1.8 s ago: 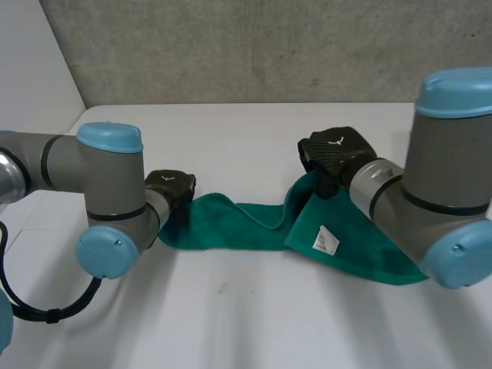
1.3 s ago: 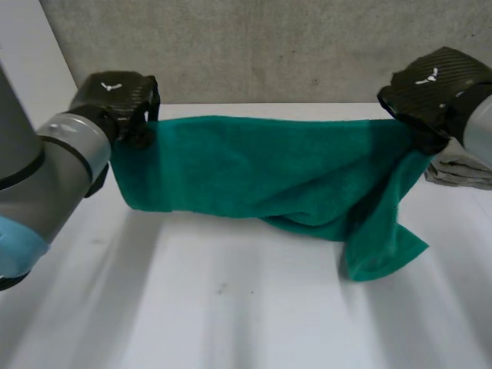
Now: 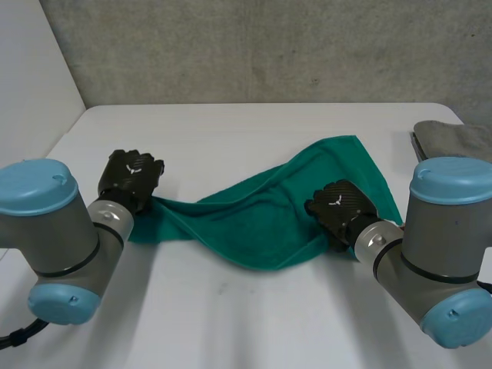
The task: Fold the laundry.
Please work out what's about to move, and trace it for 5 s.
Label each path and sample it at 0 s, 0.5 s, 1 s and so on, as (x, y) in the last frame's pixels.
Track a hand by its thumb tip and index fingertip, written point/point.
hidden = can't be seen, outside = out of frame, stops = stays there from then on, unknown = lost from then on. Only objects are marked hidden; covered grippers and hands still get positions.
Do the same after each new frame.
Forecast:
green towel: (284, 209) (288, 209) (284, 207) (283, 207) (281, 207) (283, 214) (289, 232) (292, 242) stops
left robot hand: (146, 210)/(156, 191) (136, 208)/(146, 186) (128, 201)/(138, 180) (121, 194)/(130, 171) (114, 187)/(121, 163) (120, 209)/(131, 180) (148, 273)/(169, 235) (165, 307)/(189, 270) (164, 297)/(183, 271) (164, 298)/(183, 271) (166, 301)/(185, 274)
right robot hand: (337, 248)/(309, 211) (403, 257)/(380, 202) (412, 271)/(387, 225) (429, 224)/(407, 188) (447, 178)/(427, 151) (452, 162)/(435, 141) (439, 189)/(424, 169) (430, 208)/(417, 189) (428, 214)/(416, 194) (427, 217)/(416, 197) (427, 218)/(415, 199)

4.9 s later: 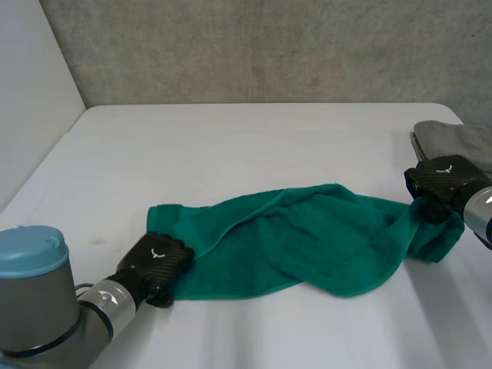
green towel: (292, 242) (294, 240) (279, 181) (261, 98) (249, 67) (254, 187) (264, 234) (267, 222) (269, 215) (279, 216) (307, 215)
left robot hand: (165, 303)/(186, 274) (165, 286)/(181, 262) (99, 159)/(109, 132) outside outside (102, 221)/(115, 199) (97, 257)/(115, 233) (130, 192)/(142, 162) (138, 192)/(156, 133) (141, 230)/(161, 165) (136, 224)/(157, 156)
right robot hand: (427, 218)/(415, 198) (427, 218)/(415, 199) (466, 133)/(461, 105) outside outside (409, 210)/(390, 190) (434, 258)/(411, 235) (414, 199)/(400, 165) (419, 183)/(409, 129) (435, 247)/(421, 220) (380, 202)/(360, 176)

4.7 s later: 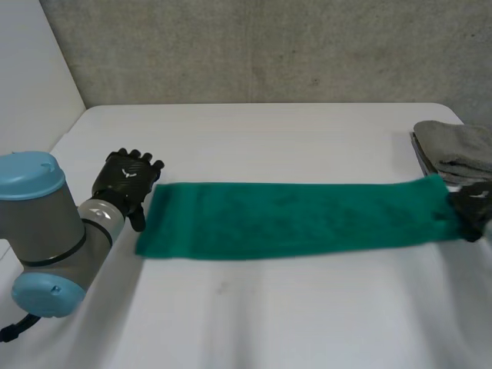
green towel: (300, 218) (311, 214) (271, 230) (260, 227) (249, 223) (240, 224) (236, 227) stops
left robot hand: (139, 229)/(160, 164) (135, 220)/(155, 151) (184, 211)/(208, 141) (177, 213)/(199, 141) (170, 214)/(191, 142) (181, 211)/(200, 138) (203, 228)/(220, 158) (198, 242)/(213, 174) (152, 180)/(160, 96) (126, 172)/(130, 85) (135, 193)/(140, 108)
right robot hand: (469, 238)/(455, 215) (321, 178)/(296, 150) (314, 231)/(282, 168) (288, 232)/(257, 182) (262, 232)/(232, 197) (255, 231)/(229, 187) (266, 240)/(248, 178) (274, 237)/(260, 177) (314, 191)/(303, 115) (377, 178)/(374, 94) (281, 282)/(260, 220)

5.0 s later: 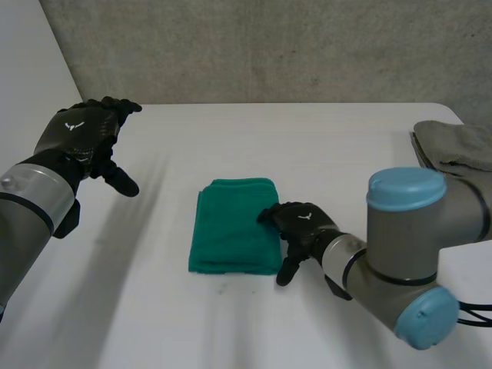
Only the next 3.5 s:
green towel: (236, 227) (236, 227) (238, 226) (237, 227) (238, 225) (256, 201) (454, 92) (477, 144)
left robot hand: (135, 193)/(140, 108) (137, 196)/(142, 112) (138, 197)/(143, 115) (138, 199)/(144, 117) (138, 197)/(144, 114) (138, 197)/(144, 114) (144, 204)/(149, 122) (151, 215)/(157, 135)
right robot hand: (281, 282)/(260, 220) (266, 273)/(250, 224) (265, 259)/(252, 226) (269, 276)/(251, 228) (267, 263)/(250, 225) (281, 214)/(260, 184) (486, 98)/(473, 69) outside

